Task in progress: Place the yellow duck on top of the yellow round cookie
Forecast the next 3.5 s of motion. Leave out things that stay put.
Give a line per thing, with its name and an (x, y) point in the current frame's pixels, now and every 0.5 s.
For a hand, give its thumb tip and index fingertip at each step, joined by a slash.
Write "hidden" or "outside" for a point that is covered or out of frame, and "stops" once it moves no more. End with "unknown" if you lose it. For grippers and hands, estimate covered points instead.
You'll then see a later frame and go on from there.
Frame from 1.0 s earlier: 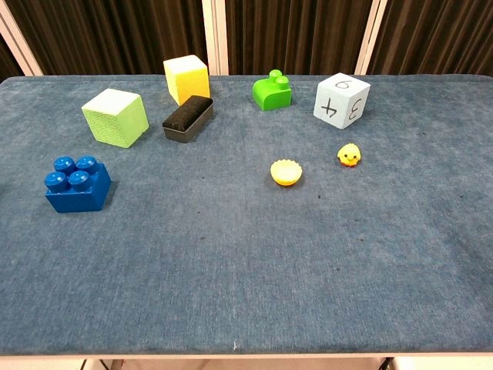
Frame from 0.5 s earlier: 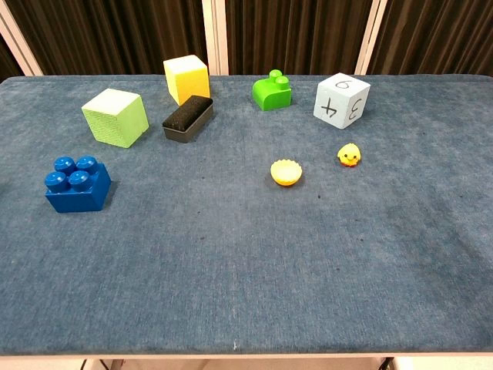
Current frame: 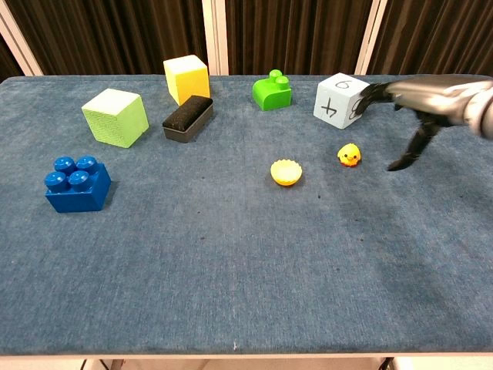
small yellow duck: (349, 155) (349, 155) (348, 154) (320, 145) (298, 148) (288, 161) (285, 168) (285, 168)
robot hand: (389, 169)/(355, 114) (357, 168)/(345, 143) (349, 166)/(341, 146) (321, 157)/(312, 137) (300, 160)/(290, 140) (293, 162)/(276, 136) (360, 127)/(334, 75) (461, 92)/(433, 12)

